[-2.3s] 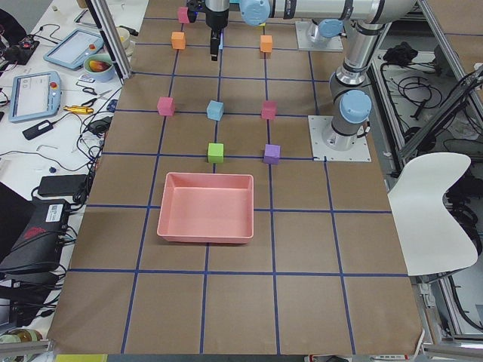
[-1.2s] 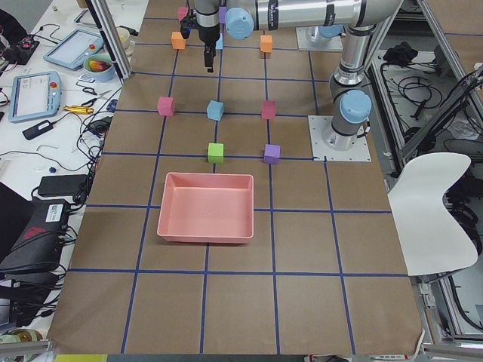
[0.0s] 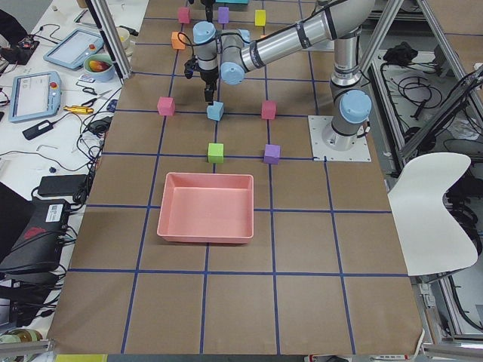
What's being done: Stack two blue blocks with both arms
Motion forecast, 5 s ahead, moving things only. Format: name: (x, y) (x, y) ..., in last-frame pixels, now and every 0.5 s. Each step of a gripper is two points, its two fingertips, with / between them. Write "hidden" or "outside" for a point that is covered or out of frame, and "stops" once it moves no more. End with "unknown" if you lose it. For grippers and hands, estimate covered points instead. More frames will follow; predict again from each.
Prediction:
light blue block: (215, 110) (215, 110) (215, 110) (211, 108) (208, 105) (204, 102) (197, 96) (190, 90) (184, 82) (180, 70) (176, 61)
light blue block: (217, 41) (217, 41) (217, 41) (202, 48) (187, 56) (174, 63) (174, 67) stops
robot's left gripper: (211, 105)/(214, 91) (214, 112)/(217, 99) (215, 117)/(220, 104) (214, 115)/(216, 107) (209, 113)/(212, 105) (202, 107)/(205, 100) (194, 101)/(197, 93) (188, 96)/(191, 88) (183, 89)/(185, 81) (178, 75)/(179, 67) (177, 65)/(178, 57)
robot's right gripper: (211, 29)/(212, 18) (215, 41)/(215, 31) (216, 45)/(217, 37) (203, 37)/(204, 31) (182, 47)/(184, 41) (172, 66)/(175, 60) (174, 73)/(177, 67) (176, 72)/(181, 61) (179, 49)/(183, 39) (194, 19)/(197, 8) (220, 1)/outside

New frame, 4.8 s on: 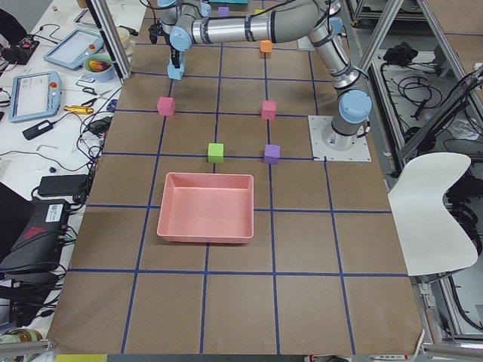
robot's right gripper: (208, 8)/outside outside outside stops

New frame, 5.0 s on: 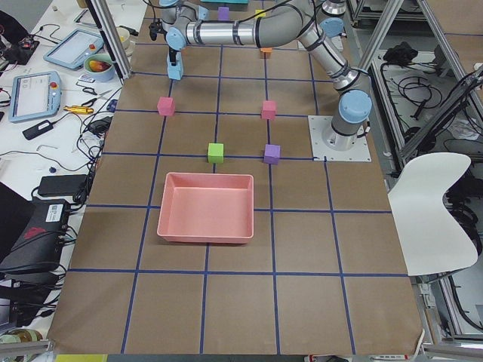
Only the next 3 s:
robot's left gripper: (174, 65)/(174, 54) (171, 58)/(171, 44) (169, 59)/(169, 45) (182, 49)/(186, 35) (206, 41)/(210, 27) (216, 52)/(219, 37) (219, 60)/(219, 44)

